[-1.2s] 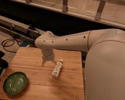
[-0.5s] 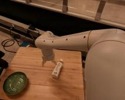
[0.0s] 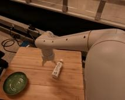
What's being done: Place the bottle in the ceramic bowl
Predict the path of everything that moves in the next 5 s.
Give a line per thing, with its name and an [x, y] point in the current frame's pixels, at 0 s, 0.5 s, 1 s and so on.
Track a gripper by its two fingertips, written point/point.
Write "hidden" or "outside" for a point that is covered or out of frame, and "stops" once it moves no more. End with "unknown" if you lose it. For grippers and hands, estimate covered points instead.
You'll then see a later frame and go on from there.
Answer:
robot's right gripper: [44, 66]/[56, 65] [44, 66]/[56, 65] [44, 66]/[56, 64] [48, 59]/[60, 59] [55, 57]/[66, 57] [55, 58]/[66, 59] [56, 60]/[67, 61] [56, 62]/[67, 63] [55, 67]/[66, 68] [55, 69]/[65, 70] [54, 71]/[64, 71]

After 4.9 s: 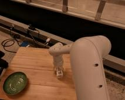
white labeled bottle: [59, 69] [57, 67] [56, 64] [52, 63] [47, 63] [42, 63] [37, 64] [22, 67] [14, 77] [11, 82] [11, 82]
robot's right gripper: [54, 71]/[64, 71] [57, 72]/[61, 72] [58, 69]/[59, 69] [50, 63]/[51, 63] [42, 66]/[43, 66] [43, 66]/[43, 65] [38, 66]/[39, 66] [24, 70]/[25, 70] [16, 80]/[17, 79] [13, 84]/[14, 83] [13, 84]/[15, 83]

